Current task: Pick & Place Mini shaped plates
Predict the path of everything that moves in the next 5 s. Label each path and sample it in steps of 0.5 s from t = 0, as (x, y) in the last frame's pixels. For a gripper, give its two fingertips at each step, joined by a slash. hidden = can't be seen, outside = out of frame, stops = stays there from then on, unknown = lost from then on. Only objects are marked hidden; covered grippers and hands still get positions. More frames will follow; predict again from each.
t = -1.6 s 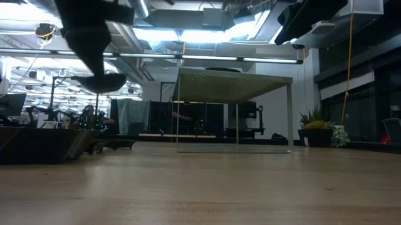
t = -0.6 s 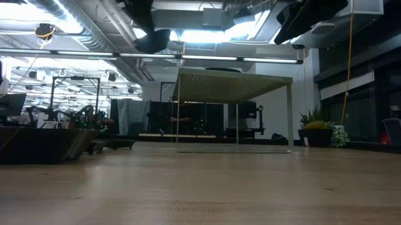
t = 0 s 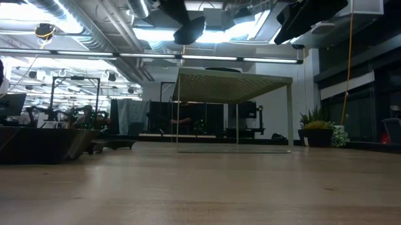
small black round plate: (189, 31) (209, 31) (228, 31) (223, 50) (222, 61) (221, 65) (221, 70) stops
robot's left gripper: (190, 28)/(190, 28) (206, 26)/(206, 26) (230, 29)/(230, 29) (225, 50)/(225, 50) (223, 60)/(224, 60) (223, 62)/(224, 62) (221, 49)/(226, 49) (214, 21)/(216, 17) outside outside (38, 21)/(28, 10)
robot's right gripper: (288, 34)/(276, 43) (288, 34)/(275, 43) (282, 33)/(271, 41) (283, 34)/(272, 42) (283, 34)/(272, 42) (287, 36)/(275, 44) (287, 37)/(276, 45) (287, 37)/(275, 44) (286, 35)/(274, 43) (283, 31)/(271, 39) (281, 29)/(269, 38)

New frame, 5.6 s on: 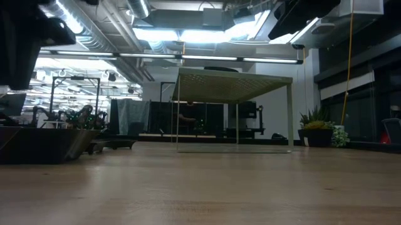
black star-shaped plate: (45, 146) (45, 146) (44, 146) (61, 102) (79, 58) (111, 25) (152, 18) (167, 27) (174, 38) (184, 49) (191, 58)
robot's left gripper: (19, 90)/(6, 85) (9, 128)/outside (6, 145)/outside (7, 121)/(7, 121) (48, 51)/(48, 51) (107, 10)/(107, 10) (148, 11)/(148, 11) (164, 27)/(164, 27) (163, 40)/(163, 40) (176, 48)/(176, 48) (186, 62)/(185, 62)
robot's right gripper: (281, 29)/(269, 38) (281, 29)/(269, 38) (281, 29)/(269, 38) (281, 29)/(269, 38) (281, 29)/(269, 38) (281, 30)/(269, 37) (281, 30)/(269, 37) (276, 34)/(267, 39) (264, 41)/(262, 48) (258, 45)/(262, 53) (255, 42)/(259, 50)

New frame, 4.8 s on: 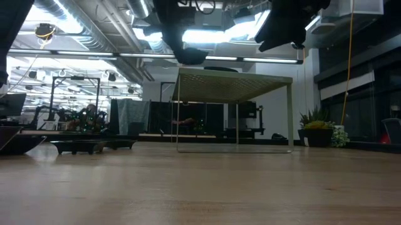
black star-shaped plate: (190, 56) (193, 60) (195, 64) hidden hidden hidden hidden hidden hidden hidden hidden
robot's left gripper: (182, 57)/(181, 57) (186, 67)/(186, 67) (186, 67)/(186, 67) (185, 77)/(185, 77) (185, 77)/(184, 77) (184, 70)/(181, 71) (183, 37)/(181, 38) (164, 22)/(164, 19) outside outside outside
robot's right gripper: (256, 43)/(259, 51) (255, 42)/(259, 50) (255, 43)/(260, 51) (255, 43)/(259, 51) (255, 44)/(259, 51) (254, 46)/(259, 52) (255, 47)/(258, 52) (257, 42)/(256, 49) (265, 33)/(259, 42) (282, 12)/(269, 27) outside/(277, 17)

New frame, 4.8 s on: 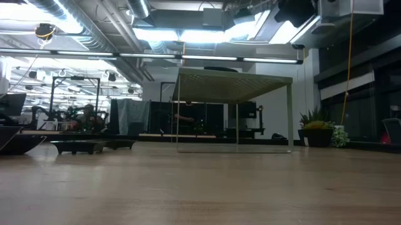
black star-shaped plate: (3, 139) (3, 139) (3, 139) (3, 139) (3, 128) (3, 127) (4, 137) (39, 91) (73, 45) (121, 17) (148, 12)
robot's left gripper: outside outside outside outside outside outside outside outside (22, 12)/(22, 11) (123, 2)/(123, 2) (151, 4)/(151, 4)

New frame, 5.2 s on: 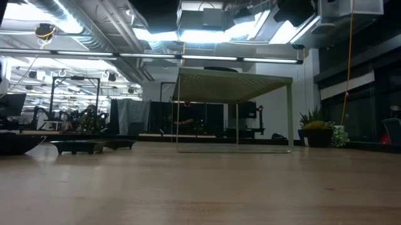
black star-shaped plate: (155, 11) (164, 19) (177, 33) (188, 46) (193, 69) hidden hidden hidden hidden hidden hidden
robot's left gripper: (157, 6)/(157, 6) (163, 18)/(163, 18) (172, 33)/(172, 33) (181, 46)/(181, 46) (188, 72)/(188, 72) (188, 75)/(188, 75) (187, 76)/(187, 76) (190, 75)/(187, 76) (193, 53)/(191, 53) (186, 38)/(185, 37) (176, 17)/(177, 13)
robot's right gripper: (291, 3)/(275, 19) (274, 17)/(265, 30) (259, 25)/(255, 37) (249, 33)/(251, 41) (248, 32)/(251, 42) (248, 32)/(251, 42) (248, 32)/(251, 42) (248, 33)/(251, 42) (248, 35)/(251, 42) (251, 31)/(249, 39) (252, 28)/(249, 37)

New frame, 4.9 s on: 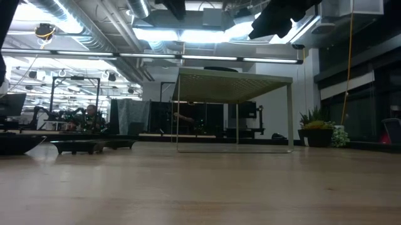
robot's left gripper: (180, 21)/(181, 18) outside outside outside outside outside outside outside outside outside (11, 19)/(11, 19)
robot's right gripper: (252, 28)/(249, 37) (262, 40)/(259, 48) stops

